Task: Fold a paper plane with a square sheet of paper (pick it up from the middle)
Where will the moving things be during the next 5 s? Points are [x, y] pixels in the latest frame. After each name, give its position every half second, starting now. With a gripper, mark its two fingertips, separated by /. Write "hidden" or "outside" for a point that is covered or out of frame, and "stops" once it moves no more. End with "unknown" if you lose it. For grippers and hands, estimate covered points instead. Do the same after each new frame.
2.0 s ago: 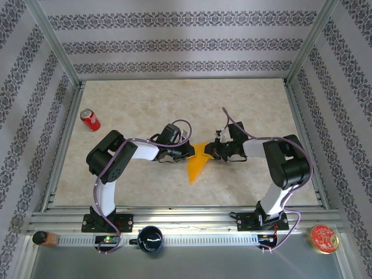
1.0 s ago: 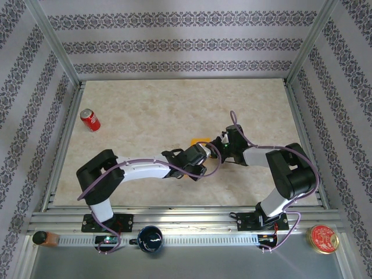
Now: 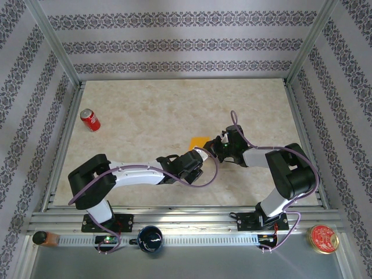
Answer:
robot's left gripper: [191, 164]/[198, 171] [190, 160]/[198, 168] [192, 161]/[197, 167] [192, 162]/[195, 165] [192, 163]/[194, 164] [192, 162]/[194, 165] [192, 164]/[192, 164] [191, 165]/[191, 165] [197, 163]/[197, 163] [200, 165]/[200, 166] [200, 166]/[200, 166]
robot's right gripper: [202, 148]/[202, 148] [202, 148]/[202, 148] [202, 148]/[202, 148] [202, 148]/[202, 148] [202, 148]/[202, 148] [202, 148]/[202, 148] [202, 148]/[202, 148] [208, 144]/[211, 148] [217, 142]/[221, 147] [215, 143]/[218, 148] [208, 150]/[212, 154]

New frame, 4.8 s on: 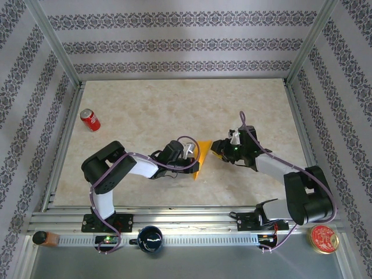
robot's right gripper: [210, 148]/[213, 152] [208, 151]/[210, 153] [204, 151]/[206, 153] [200, 152]/[201, 153] [197, 151]/[198, 152] stops

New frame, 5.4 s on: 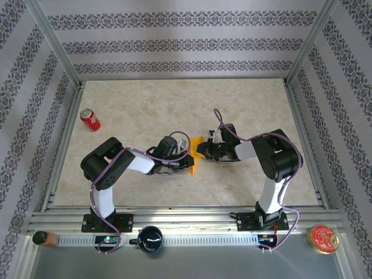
robot's left gripper: [194, 164]/[194, 164] [193, 164]/[193, 164] [193, 164]/[193, 164] [193, 164]/[193, 164] [192, 164]/[194, 164] [191, 165]/[192, 165] [191, 167]/[191, 167] [191, 170]/[191, 169] [190, 173]/[192, 171] [193, 162]/[193, 162] [198, 162]/[198, 161]

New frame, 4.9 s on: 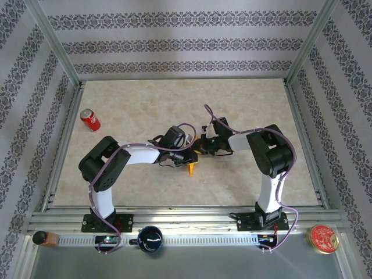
robot's left gripper: [198, 161]/[198, 161] [196, 167]/[196, 167] [197, 170]/[197, 170] [198, 176]/[198, 176] [198, 173]/[198, 173] [195, 157]/[195, 157] [195, 166]/[195, 166] [196, 170]/[196, 170] [195, 176]/[195, 176] [193, 180]/[193, 180] [193, 164]/[193, 164]

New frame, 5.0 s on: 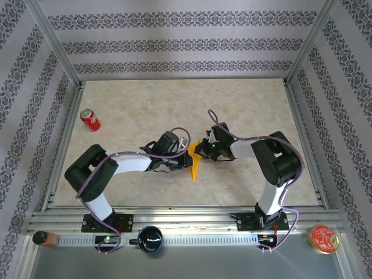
orange folded paper: [194, 157] [194, 158] [195, 159] [195, 161] [195, 163] stops
robot's left gripper: [193, 164]/[193, 164] [199, 160]/[199, 160] [195, 164]/[195, 164] [195, 169]/[195, 169] [194, 171]/[195, 171] [194, 171]/[194, 171] [194, 172]/[194, 172] [194, 172]/[194, 172] [194, 173]/[194, 173] [197, 167]/[197, 167] [199, 170]/[199, 170]
robot's right gripper: [194, 153]/[195, 153] [194, 153]/[195, 153] [195, 153]/[196, 154] [207, 149]/[207, 150] [198, 162]/[199, 162] [198, 158]/[199, 158] [202, 154]/[203, 154] [211, 143]/[211, 144] [201, 153]/[202, 153] stops

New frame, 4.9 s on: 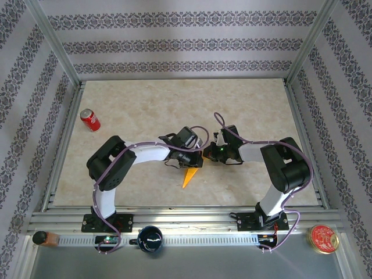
robot's left gripper: [202, 166]/[202, 166] [195, 175]/[195, 175] [187, 178]/[188, 178] [182, 166]/[186, 165] [185, 166]/[189, 166] [186, 167]/[190, 167] [186, 168]/[189, 168] [188, 170]/[191, 170] [192, 169]/[194, 168] [195, 169]/[197, 169] [195, 166]/[195, 166]
robot's right gripper: [203, 155]/[203, 155] [203, 155]/[204, 155] [203, 155]/[203, 155] [203, 147]/[205, 148] [205, 153]/[208, 154] [205, 153]/[207, 155] [204, 154]/[207, 156] [204, 157]/[207, 158] [203, 160]/[206, 161] [203, 160]/[206, 161] [203, 157]/[206, 159]

